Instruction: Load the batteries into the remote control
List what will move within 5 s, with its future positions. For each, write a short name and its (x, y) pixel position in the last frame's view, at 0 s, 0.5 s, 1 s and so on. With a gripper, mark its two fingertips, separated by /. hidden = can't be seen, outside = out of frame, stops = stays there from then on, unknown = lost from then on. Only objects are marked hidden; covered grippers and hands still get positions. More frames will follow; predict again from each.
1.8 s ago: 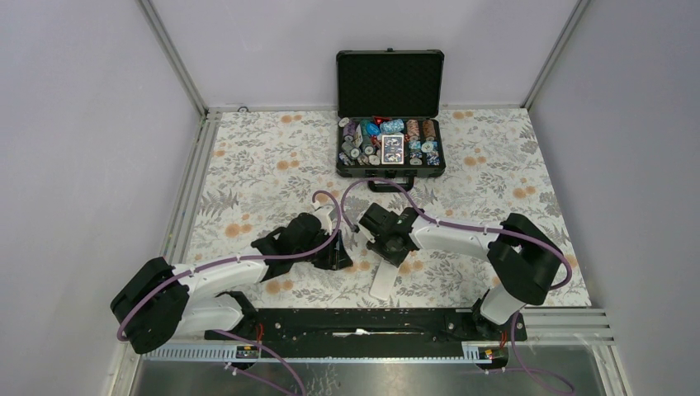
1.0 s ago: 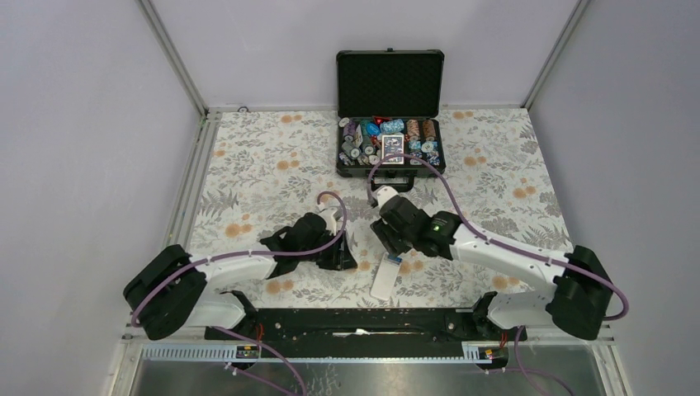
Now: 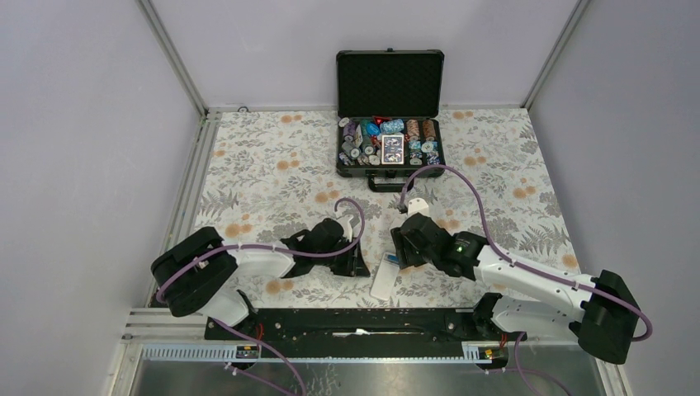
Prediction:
robot's left gripper: (364, 273)/(369, 274) (370, 276)/(376, 276) (374, 279)/(379, 280) (373, 264)/(380, 265) (376, 260)/(383, 260) (379, 258)/(384, 257) stops
robot's right gripper: (397, 255)/(416, 248) (398, 254)/(418, 248) (399, 254)/(419, 248) (398, 251)/(414, 247) (394, 251)/(407, 248) (393, 252)/(402, 250) (394, 254)/(400, 253) stops

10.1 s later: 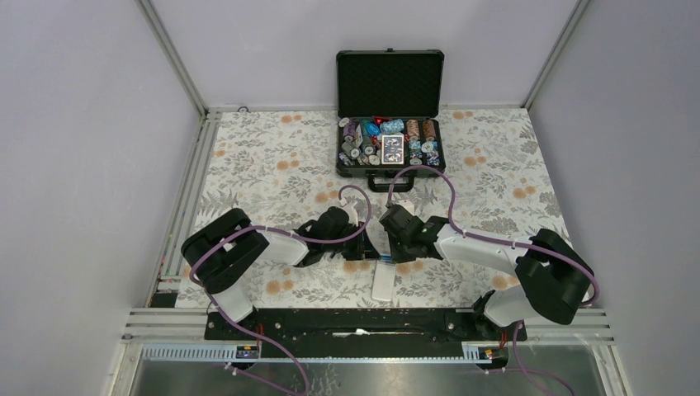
blue battery: (386, 259) (386, 259) (386, 259) (386, 259) (387, 260) (387, 260) (387, 260) (387, 260) hidden (394, 277) (394, 276)
robot's left gripper: (379, 256)/(380, 256) (379, 256)/(380, 256) (379, 256)/(380, 256) (379, 256)/(380, 256) (379, 256)/(380, 256) (378, 257)/(380, 256) (376, 255)/(380, 255) (372, 259)/(377, 259) (353, 263)/(359, 263) (344, 262)/(351, 262) (337, 261)/(351, 261)
robot's right gripper: (394, 258)/(396, 258) (394, 257)/(396, 257) (392, 255)/(395, 254) (393, 255)/(394, 255) (390, 256)/(390, 256) (388, 253)/(388, 253) (398, 254)/(401, 253) (403, 276)/(404, 276) (386, 297)/(386, 297) (355, 276)/(359, 274) (358, 270)/(379, 253)

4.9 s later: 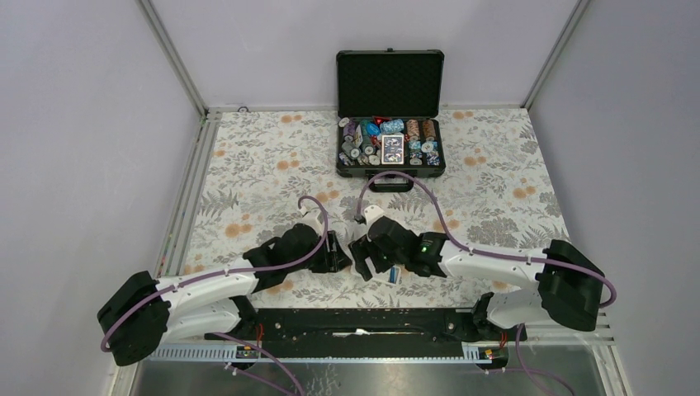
white remote control: (378, 272) (378, 272) (381, 272) (383, 263) (379, 235) (381, 243) (383, 242) (382, 260) (381, 274) stops
blue battery: (394, 276) (394, 277) (396, 278) (399, 280) hidden (389, 313) (392, 319) stops
robot's left gripper: (338, 261)/(350, 261) (323, 261)/(346, 261) (316, 260)/(339, 258) (314, 260)/(338, 256) (317, 255)/(341, 253) (328, 250)/(349, 251) (330, 250)/(350, 252) (317, 253)/(341, 253) (314, 253)/(339, 252) (320, 253)/(344, 253) (330, 254)/(354, 257)
robot's right gripper: (357, 268)/(378, 252) (357, 283)/(374, 259) (355, 271)/(364, 259) (355, 251)/(367, 238) (366, 236)/(377, 221) (391, 253)/(393, 222) (377, 251)/(382, 219) (357, 263)/(363, 244) (360, 277)/(367, 258) (363, 277)/(383, 256) (385, 303)/(412, 293)

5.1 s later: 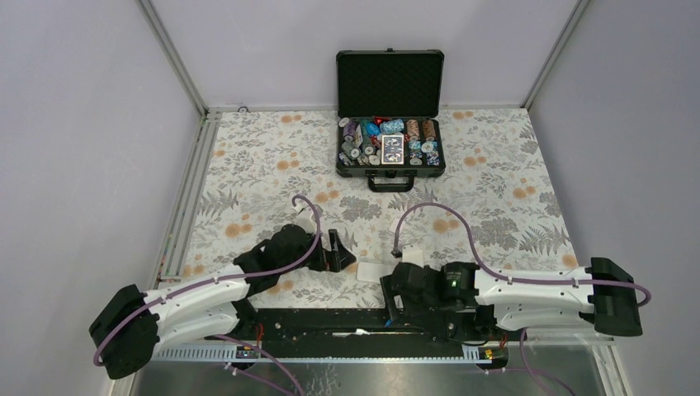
robot's left gripper: (332, 255)/(355, 257) (335, 258)/(357, 263) (337, 259)/(359, 264) (339, 259)/(361, 264) (342, 258)/(364, 262) (353, 249)/(375, 252) (377, 249)/(395, 251) (371, 273)/(386, 276) (359, 276)/(375, 279) (335, 256)/(354, 256) (331, 255)/(349, 255)
robot's right gripper: (387, 313)/(414, 304) (383, 317)/(406, 316) (380, 317)/(394, 318) (377, 318)/(390, 318) (387, 318)/(389, 318) (402, 303)/(402, 303) (415, 282)/(415, 282) (409, 271)/(409, 271) (396, 259)/(396, 259) (399, 265)/(399, 265) (401, 265)/(401, 265)

